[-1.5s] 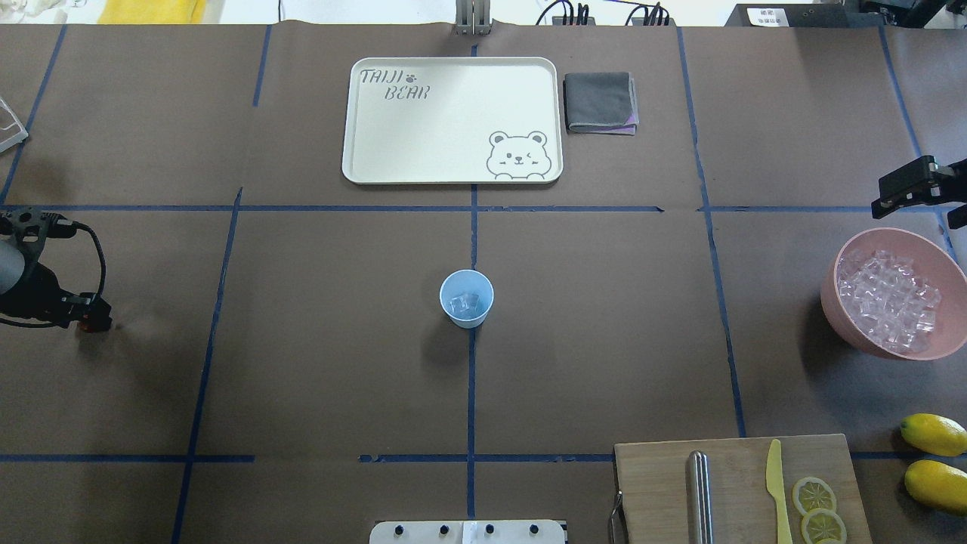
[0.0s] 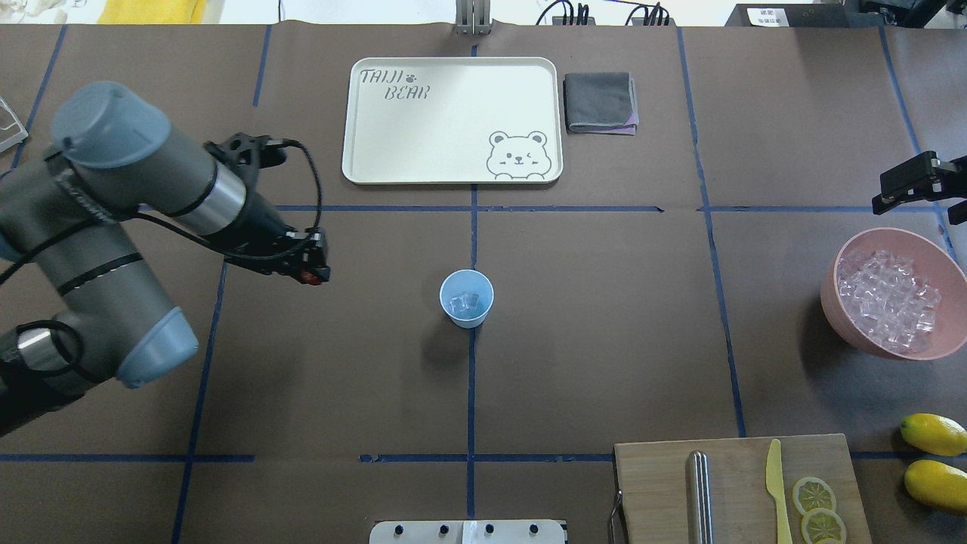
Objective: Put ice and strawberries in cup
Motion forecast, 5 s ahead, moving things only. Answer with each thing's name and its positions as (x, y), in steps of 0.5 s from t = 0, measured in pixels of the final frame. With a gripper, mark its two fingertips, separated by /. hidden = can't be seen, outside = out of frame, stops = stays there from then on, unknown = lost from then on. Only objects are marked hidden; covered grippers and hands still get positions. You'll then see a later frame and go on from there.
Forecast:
red strawberry: (311, 277) (404, 283) (451, 288) (473, 293) stops
left gripper: (319, 281)/(320, 267) (410, 289)/(413, 276) (456, 293)/(459, 279) (471, 284)/(475, 265) (405, 264)/(411, 240) (223, 244)/(230, 224) (77, 228)/(85, 213) outside outside outside outside
right gripper: (876, 207)/(953, 216) (875, 206)/(952, 215) (875, 206)/(952, 215) (878, 203)/(955, 213) (902, 194)/(961, 204) (943, 181)/(965, 190) outside outside outside outside outside

